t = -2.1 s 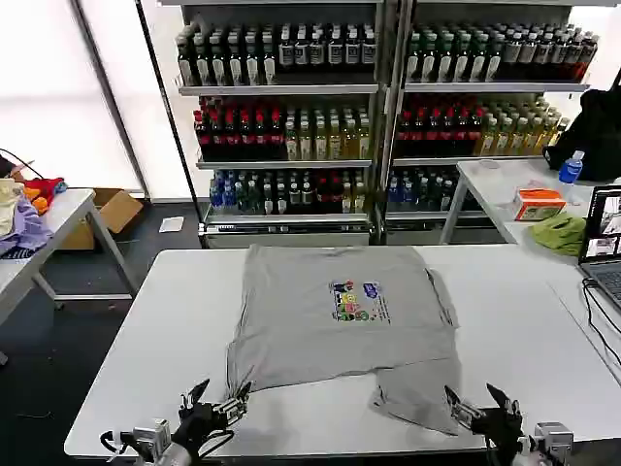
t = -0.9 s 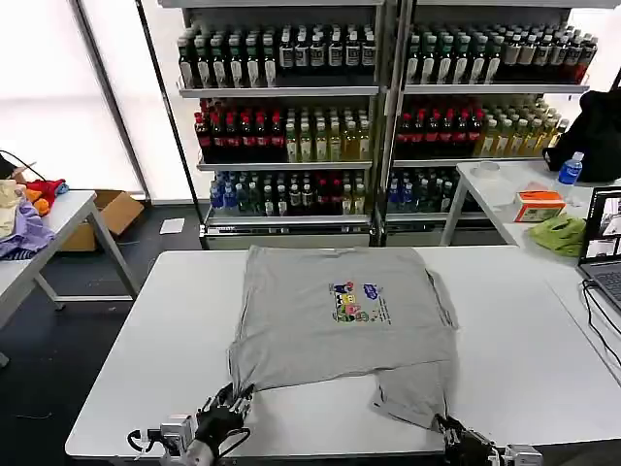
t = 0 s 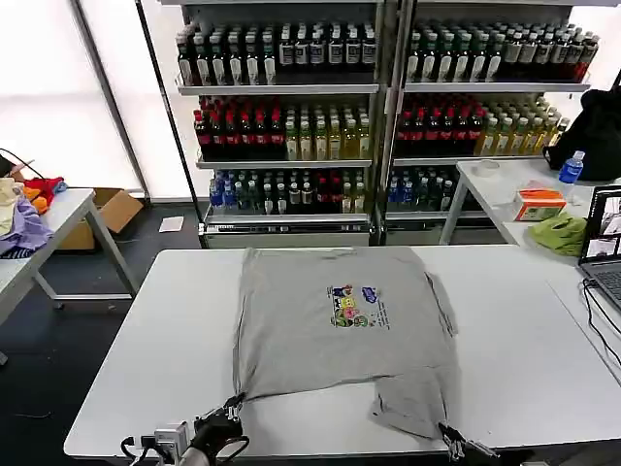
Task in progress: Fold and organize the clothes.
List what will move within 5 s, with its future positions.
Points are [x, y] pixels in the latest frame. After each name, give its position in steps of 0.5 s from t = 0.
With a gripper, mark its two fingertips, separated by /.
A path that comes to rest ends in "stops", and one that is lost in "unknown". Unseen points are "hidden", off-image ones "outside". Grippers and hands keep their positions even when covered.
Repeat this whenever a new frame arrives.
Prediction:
gray printed collared shirt: [345, 330] [336, 340] [333, 334] [332, 322] [332, 310] [332, 310] [332, 310] [325, 323] [316, 343] [310, 356] [310, 356]
robot's left gripper: [241, 397]/[243, 397] [217, 416]/[219, 416] [223, 355]/[225, 355] [220, 309]/[250, 307] [206, 310]/[236, 307] [231, 349]/[232, 349] [236, 359]/[236, 359] [228, 368]/[229, 368] [178, 411]/[214, 406] [147, 402]/[185, 396] [170, 331]/[202, 334]
robot's right gripper: [439, 434]/[439, 434] [432, 427]/[432, 427] [435, 343]/[435, 343] [406, 299]/[435, 300] [401, 305]/[432, 303] [428, 344]/[429, 344] [430, 349]/[430, 349] [426, 356]/[426, 356] [411, 395]/[445, 392] [404, 358]/[439, 353] [374, 290]/[402, 282]

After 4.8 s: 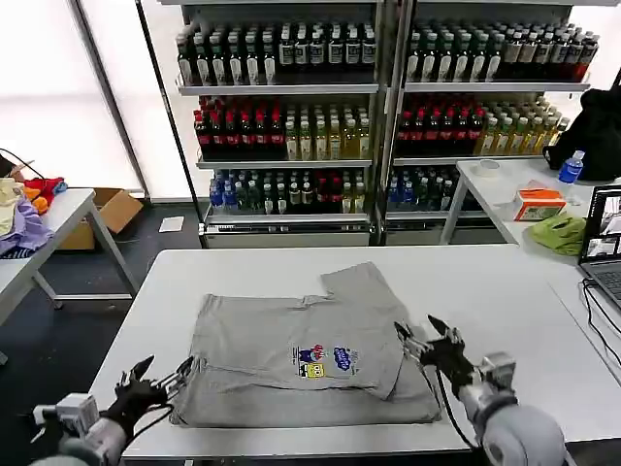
gray printed collared shirt: [310, 356] [310, 356] [310, 356] [310, 356] [309, 356] [307, 354] [307, 359] [310, 377] stops
robot's left gripper: [160, 355]/[196, 355] [186, 304]/[215, 308] [199, 296]/[224, 300] [213, 304]/[214, 304] [216, 304]/[217, 304] [209, 288]/[209, 288] [195, 302]/[195, 302] [173, 355]/[205, 361] [152, 369]/[188, 371] [167, 378]/[203, 374] [197, 383]/[197, 383]
robot's right gripper: [385, 308]/[415, 300] [363, 270]/[387, 263] [358, 268]/[380, 263] [363, 274]/[363, 274] [362, 271]/[362, 271] [366, 258]/[366, 258] [391, 285]/[391, 285] [386, 345]/[415, 346] [424, 331]/[457, 328] [435, 338]/[470, 332] [443, 343]/[478, 337]

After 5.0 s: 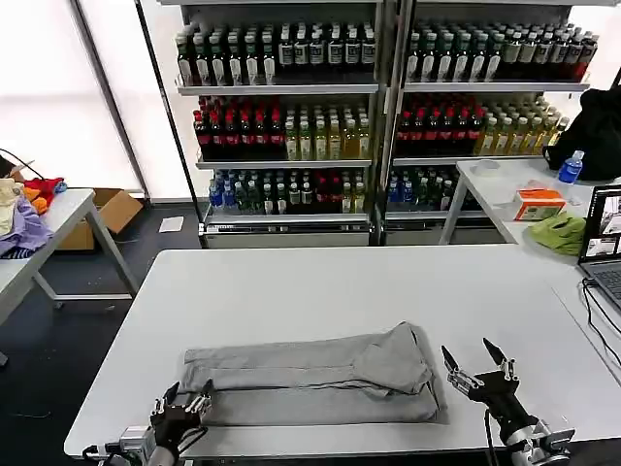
gray printed collared shirt: [310, 381] [306, 380] [293, 379] [268, 377] [244, 375] [235, 377] [236, 378] [236, 378] [237, 378] [238, 378] [230, 370]
robot's left gripper: [197, 383]/[197, 383] [205, 383]/[206, 383] [149, 360]/[149, 360] [71, 322]/[71, 322] [205, 330]/[206, 330] [258, 360]/[288, 369] [231, 322]/[262, 326] [163, 349]/[198, 350] [186, 368]/[187, 368] [196, 369]/[196, 369] [167, 351]/[167, 351]
robot's right gripper: [443, 343]/[478, 337] [446, 341]/[482, 336] [448, 335]/[484, 329] [446, 337]/[482, 331] [443, 345]/[480, 337] [439, 351]/[476, 344] [434, 357]/[470, 348] [436, 357]/[472, 349] [443, 358]/[479, 349] [447, 358]/[483, 351] [457, 358]/[493, 352]

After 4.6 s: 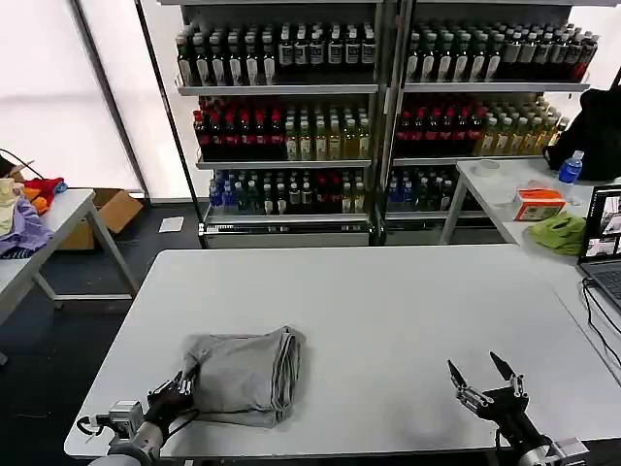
gray printed collared shirt: [238, 378] [228, 369] [218, 360] [208, 350] [267, 357] [290, 363] [300, 367] [318, 370] [336, 374] [353, 375] [353, 375]
robot's left gripper: [197, 369]/[197, 369] [145, 348]/[146, 348] [70, 317]/[70, 317] [227, 326]/[228, 326] [306, 332]/[334, 324] [290, 315]/[317, 307] [248, 308]/[274, 298] [232, 309]/[259, 299] [227, 308]/[254, 297] stops
robot's right gripper: [449, 359]/[485, 352] [457, 357]/[493, 352] [466, 351]/[504, 348] [468, 353]/[505, 352] [421, 351]/[455, 348] [334, 350]/[363, 347] [319, 355]/[319, 355] [329, 361]/[329, 361] [376, 367]/[379, 367] [388, 348]/[421, 344] [366, 364]/[397, 360]

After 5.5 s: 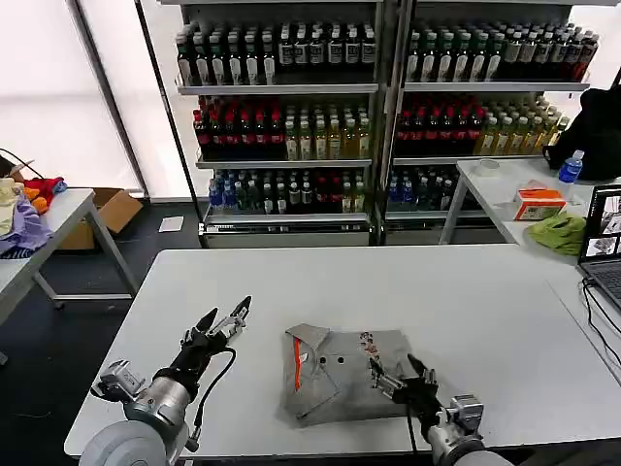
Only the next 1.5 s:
robot's left gripper: [222, 309]/[250, 299] [207, 309]/[237, 301] [188, 318]/[223, 320] [172, 326]/[210, 332]
robot's right gripper: [369, 362]/[401, 358] [436, 316]/[472, 312] [498, 318]/[539, 316] [505, 326]/[547, 324]

